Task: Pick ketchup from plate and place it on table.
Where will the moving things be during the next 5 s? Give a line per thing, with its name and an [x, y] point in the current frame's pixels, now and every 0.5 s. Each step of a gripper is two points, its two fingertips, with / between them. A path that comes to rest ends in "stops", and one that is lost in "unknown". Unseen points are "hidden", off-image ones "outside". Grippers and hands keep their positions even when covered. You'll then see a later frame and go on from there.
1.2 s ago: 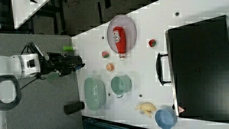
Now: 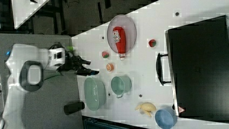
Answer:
red plush ketchup bottle: [120, 41] [120, 41] [120, 41] [120, 39] [120, 37] [120, 36] [115, 36] [104, 36] [110, 47] [125, 63] [138, 77]
black robot gripper: [99, 72]/[90, 63] [109, 61]/[107, 61] [115, 52]/[116, 51] [117, 47]/[119, 46] [120, 42]/[122, 41] [122, 38]/[124, 37] [118, 39]/[119, 37] [107, 40]/[108, 39] [112, 52]/[114, 51] [126, 68]/[128, 68] [137, 80]/[139, 82]

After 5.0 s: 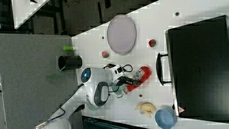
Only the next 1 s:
black robot gripper: [138, 81]/[140, 83] [135, 77]/[133, 80] [133, 75]/[129, 77]

